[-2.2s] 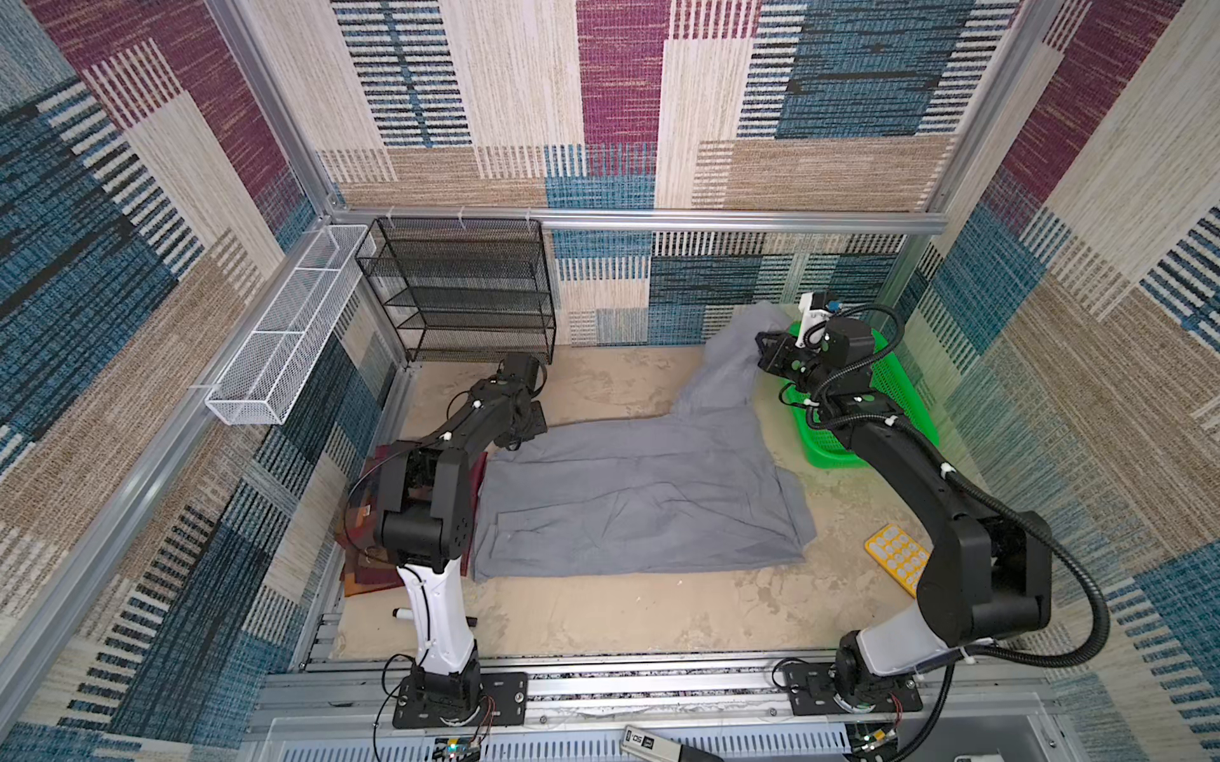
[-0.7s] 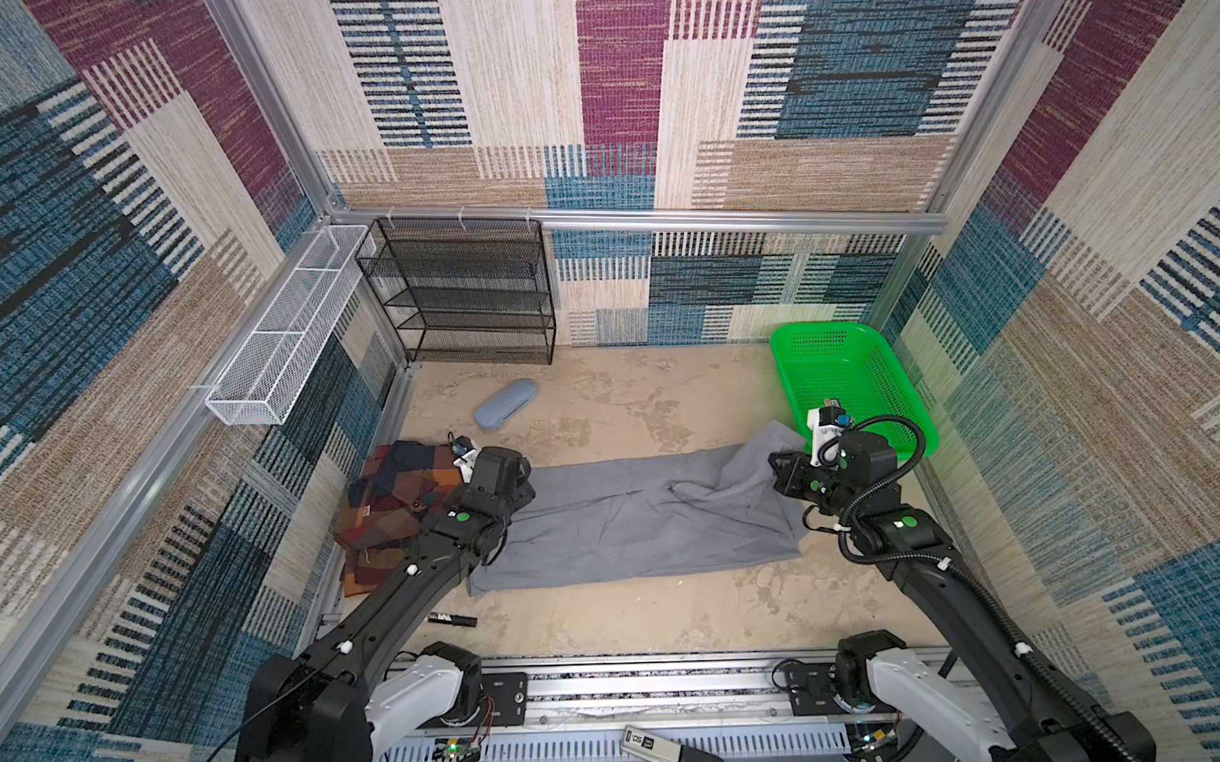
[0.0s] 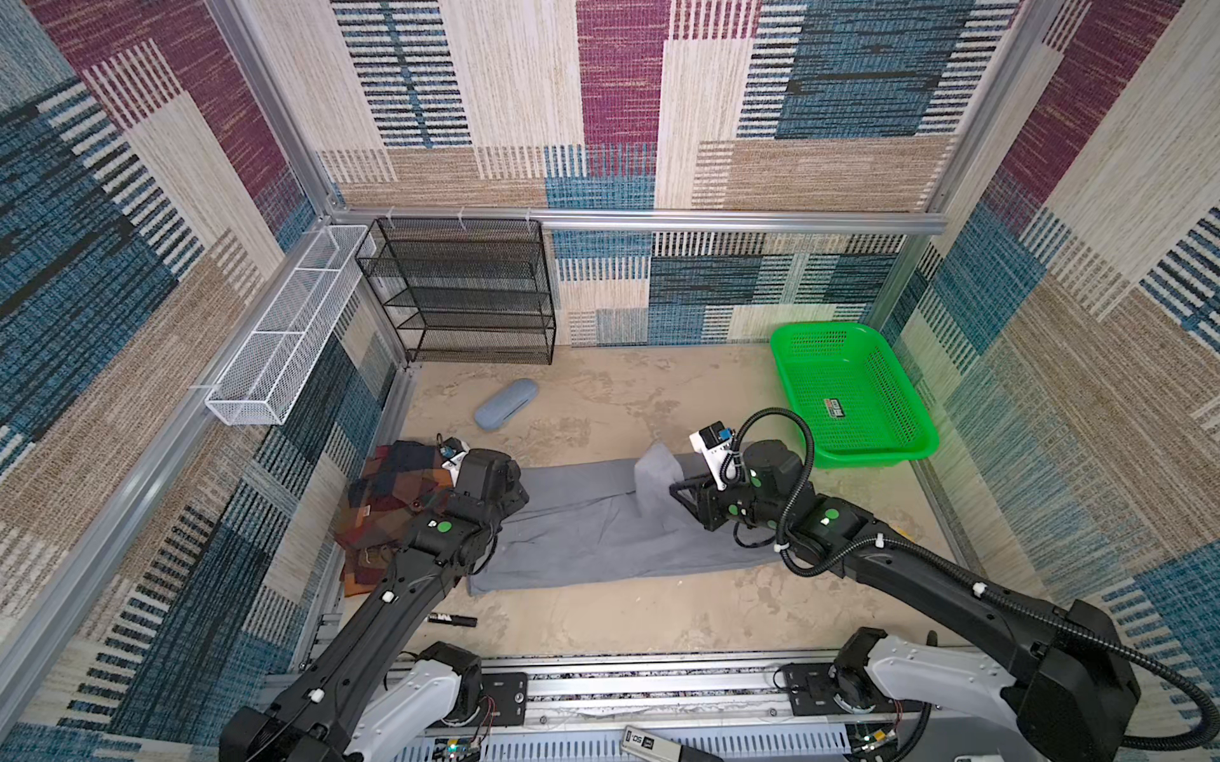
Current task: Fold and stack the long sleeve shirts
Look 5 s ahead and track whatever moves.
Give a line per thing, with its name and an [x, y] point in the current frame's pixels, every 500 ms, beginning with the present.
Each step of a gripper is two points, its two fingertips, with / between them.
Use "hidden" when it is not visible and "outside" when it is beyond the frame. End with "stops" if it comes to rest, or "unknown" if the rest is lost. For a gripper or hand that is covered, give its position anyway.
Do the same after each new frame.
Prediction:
robot's left gripper: [480, 498]/[512, 479] [502, 505]/[533, 487] [514, 507]/[545, 491] [524, 509]/[554, 493] [531, 504]/[562, 489] [532, 504]/[563, 490] [536, 505]/[567, 491] [546, 501]/[577, 488] [570, 512]/[603, 503] [606, 568]/[645, 568] [637, 609]/[674, 607]
robot's right gripper: [671, 490]/[679, 485] [696, 520]/[715, 516] [639, 526]/[649, 521] [695, 573]/[704, 571] [664, 528]/[690, 524] [669, 529]/[677, 527] [666, 511]/[667, 510] [675, 579]/[679, 562] [683, 576]/[702, 569] [697, 593]/[721, 590] [698, 581]/[721, 578]

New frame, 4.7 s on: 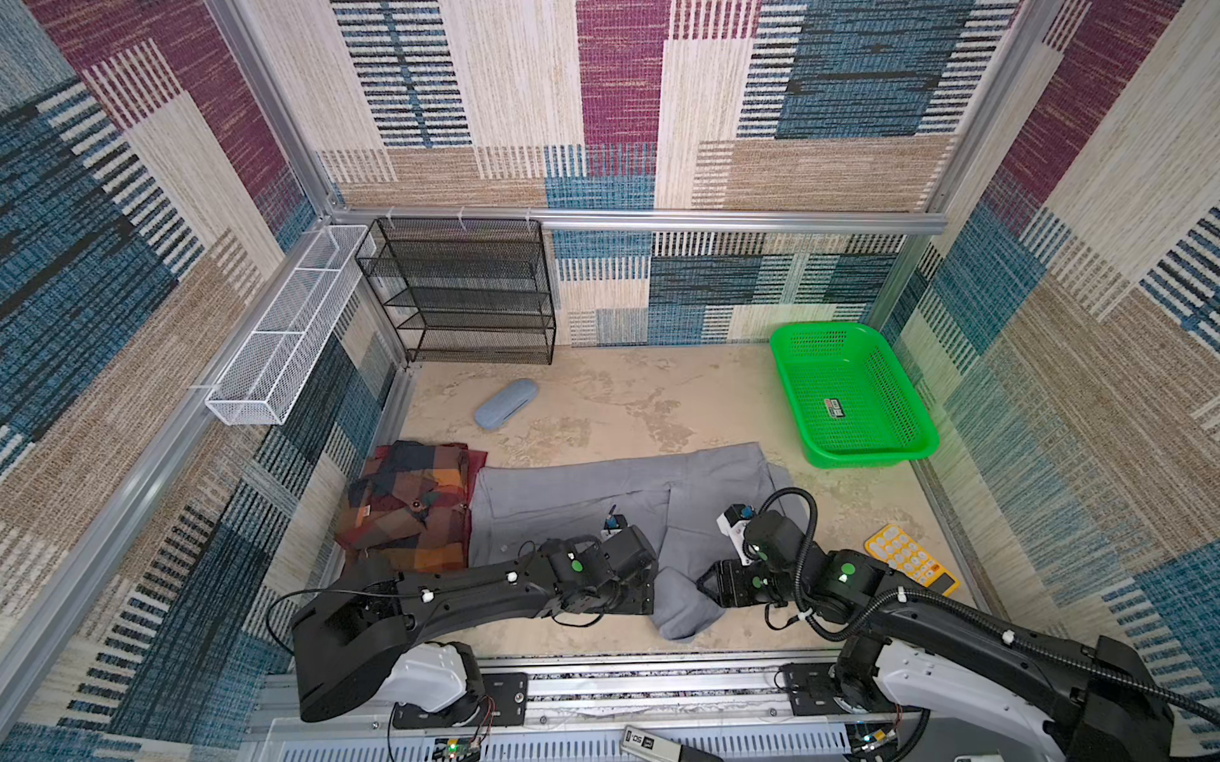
robot's left gripper: [613, 595]/[652, 595] [649, 610]/[681, 608] [690, 599]/[691, 598] [714, 552]/[716, 552] [699, 509]/[701, 509] [636, 449]/[637, 448] [603, 439]/[605, 438] [582, 423]/[583, 422] [561, 440]/[562, 439] [528, 483]/[530, 482] [525, 499]/[527, 498]
robot's right gripper: [697, 586]/[720, 583] [698, 578]/[719, 575] [701, 570]/[721, 567] [730, 527]/[748, 522] [714, 551]/[733, 540] [718, 528]/[740, 519] [703, 519]/[732, 512] [710, 495]/[740, 492] [704, 489]/[733, 486] [705, 473]/[727, 471] [700, 465]/[721, 463]

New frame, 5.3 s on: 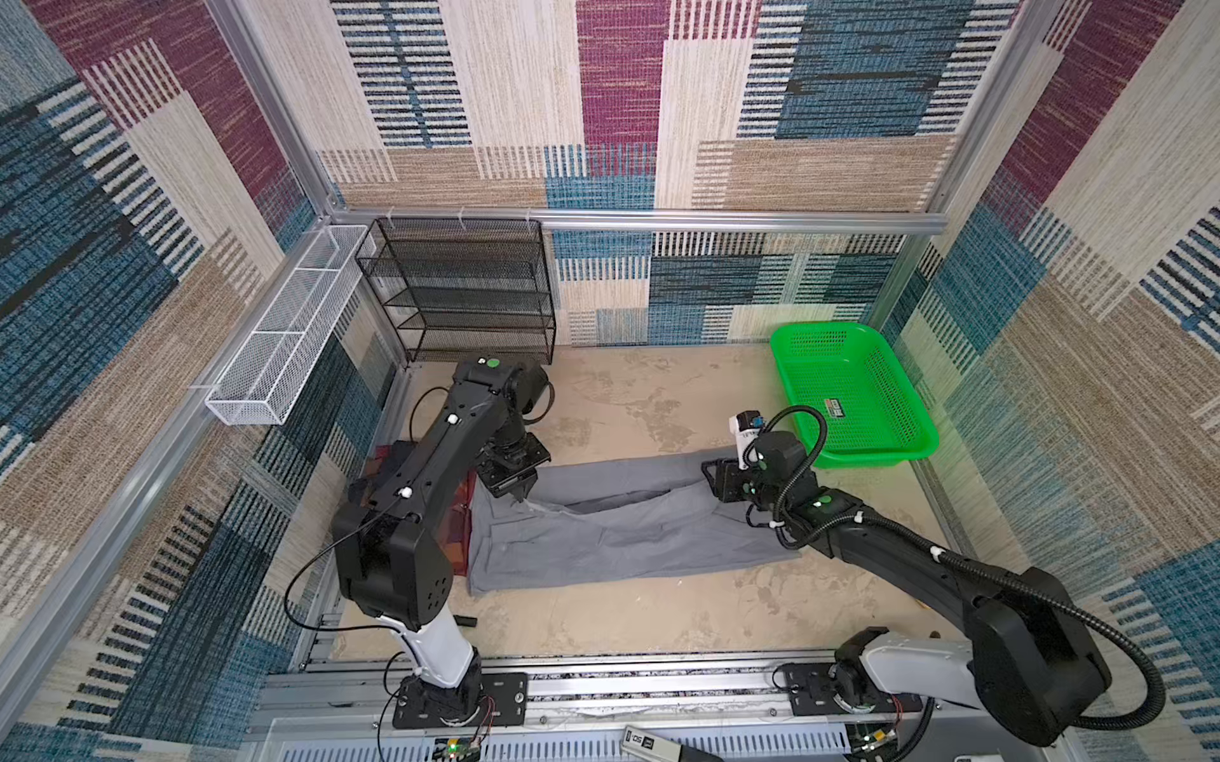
robot's left gripper: [521, 499]/[523, 498] [524, 487]/[525, 486] [537, 511]/[539, 509] [554, 490]/[556, 488] [583, 470]/[585, 468] [535, 499]/[536, 498] [528, 491]/[529, 490] [517, 492]/[530, 479] [483, 529]/[527, 494] [449, 514]/[499, 482] [436, 520]/[488, 494]
robot's right gripper: [702, 466]/[721, 465] [688, 492]/[703, 487] [681, 491]/[696, 486] [679, 491]/[695, 485] [679, 485]/[695, 481] [676, 487]/[692, 483] [667, 480]/[683, 476] [660, 477]/[676, 474] [637, 474]/[656, 465] [563, 531]/[579, 498] [554, 546]/[564, 512]

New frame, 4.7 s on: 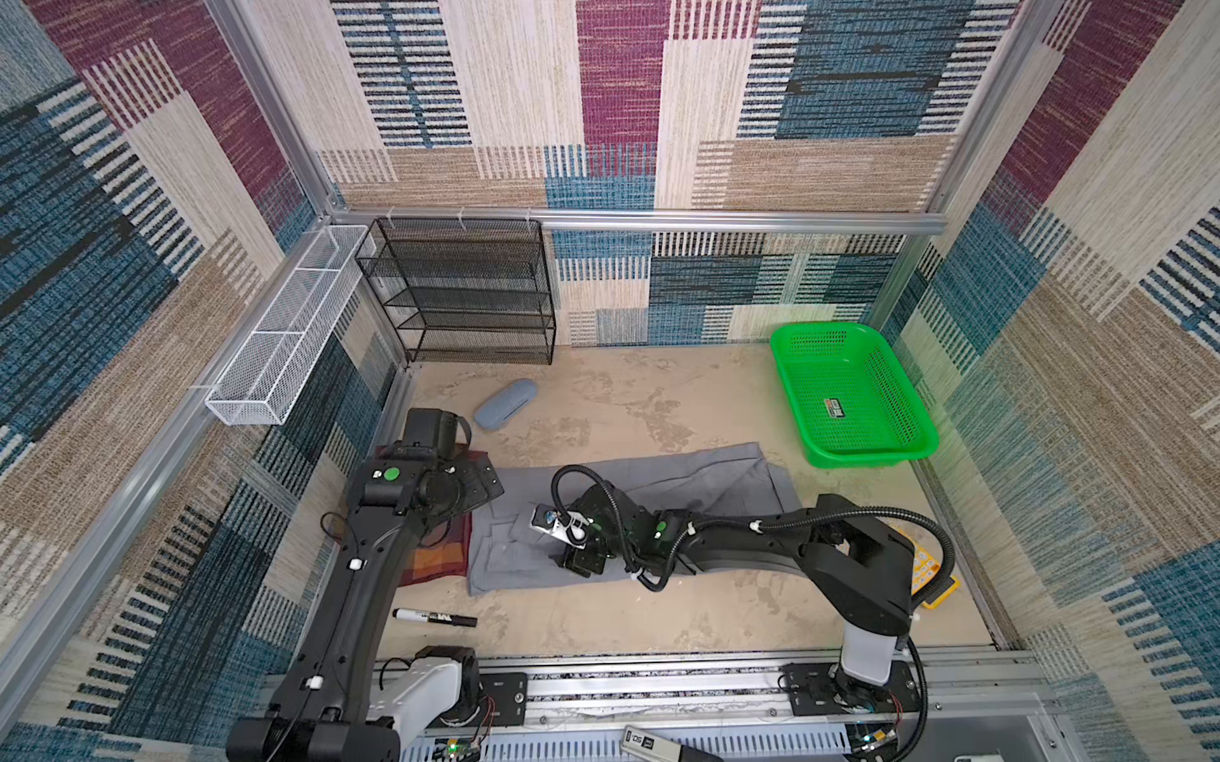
robot's left gripper: [439, 513]/[491, 485] [436, 519]/[488, 493] [446, 515]/[491, 496] [457, 511]/[502, 495] [464, 510]/[508, 494] [486, 519]/[528, 502] [504, 529]/[541, 509] [511, 546]/[546, 523] [505, 506]/[537, 487] [513, 536]/[545, 516] [520, 550]/[550, 528]
robot's right gripper: [553, 553]/[564, 516] [556, 526]/[557, 520] [551, 510]/[552, 508] [532, 516]/[532, 515] [536, 497]/[541, 483] [592, 439]/[611, 423] [695, 442]/[716, 446] [716, 461]/[737, 467] [658, 490]/[671, 486] [653, 508]/[671, 504] [678, 495]/[695, 493]

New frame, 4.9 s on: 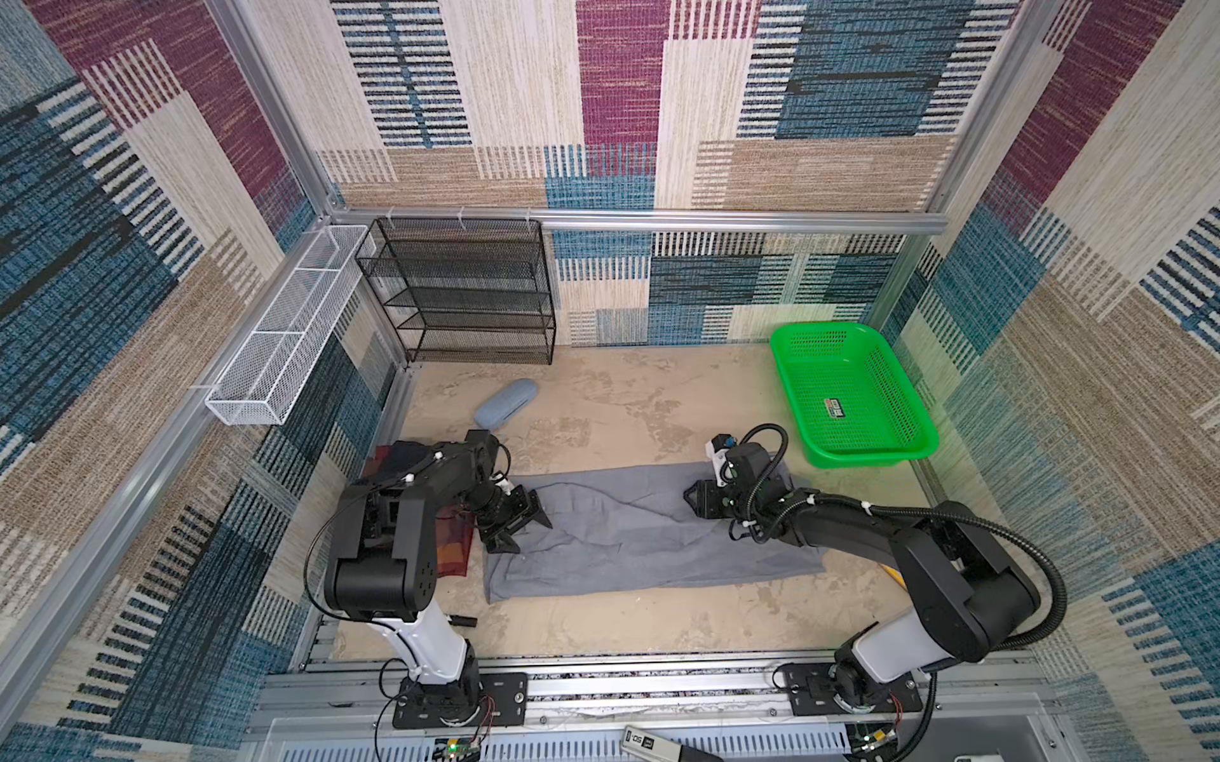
robot's left gripper: [520, 553]/[551, 531] [517, 523]/[545, 505] [529, 509]/[540, 504] [533, 496]/[535, 495] [522, 482]/[523, 482] [509, 526]/[510, 526] [509, 525]/[511, 525] [512, 539]/[513, 539] stops
robot's right gripper: [684, 495]/[702, 494] [668, 498]/[685, 492] [670, 497]/[687, 491] [670, 499]/[687, 492] [677, 503]/[697, 498] [684, 494]/[703, 494] [700, 477]/[720, 480] [738, 459]/[759, 467] [747, 467]/[755, 472] [762, 490]/[763, 491] [764, 487]/[777, 497]

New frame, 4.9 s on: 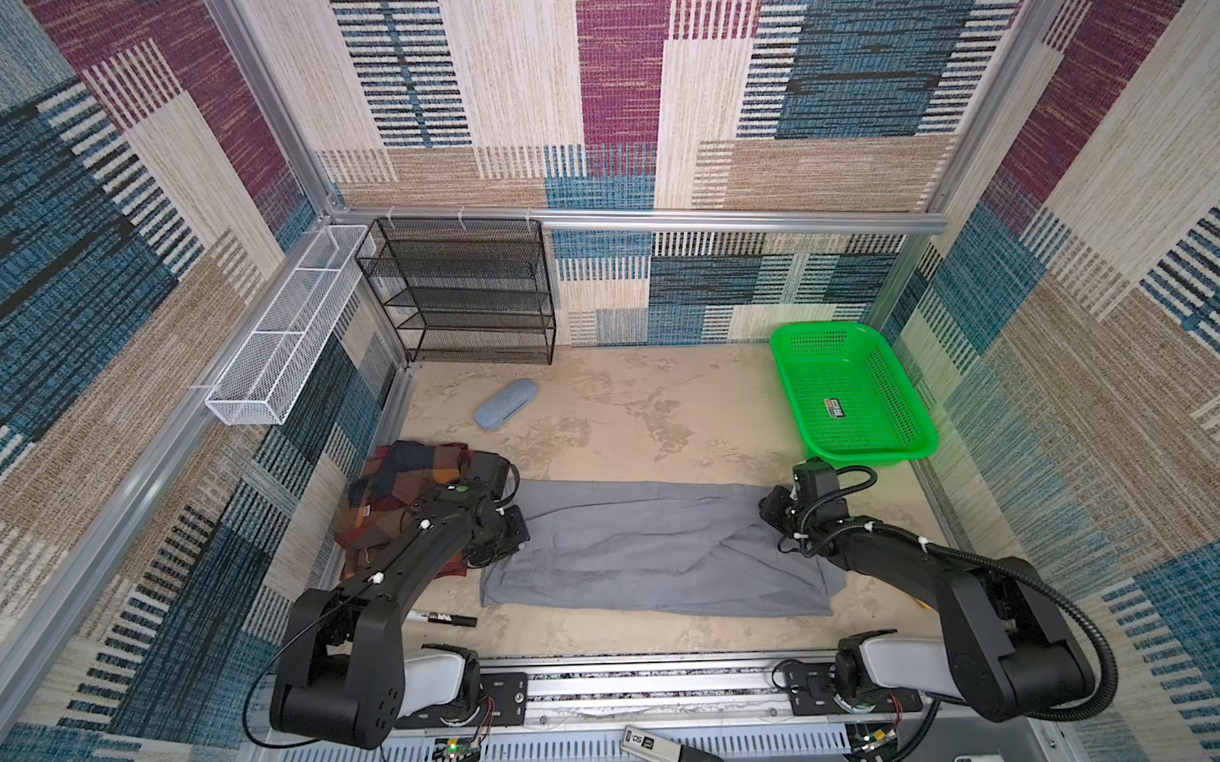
grey long sleeve shirt: [661, 547] [661, 547] [659, 545] [641, 529] [637, 514] [644, 498] [652, 482] [654, 478] [654, 481] [676, 507] [684, 516]
robot's left gripper: [513, 548]/[515, 548] [508, 513]/[525, 505] [517, 512]/[533, 504] [517, 517]/[535, 507] [530, 523]/[549, 513] [532, 551]/[550, 541] [548, 586]/[566, 576] [538, 541]/[573, 525] [491, 493]/[538, 479] [509, 518]/[550, 506] [543, 527]/[577, 512]
robot's right gripper: [761, 502]/[770, 508] [757, 479]/[769, 487] [756, 502]/[765, 510] [722, 451]/[732, 458] [661, 448]/[682, 453] [647, 496]/[668, 503] [650, 449]/[673, 453] [623, 473]/[649, 470] [587, 544]/[611, 539] [644, 585]/[669, 576] [724, 494]/[756, 503]

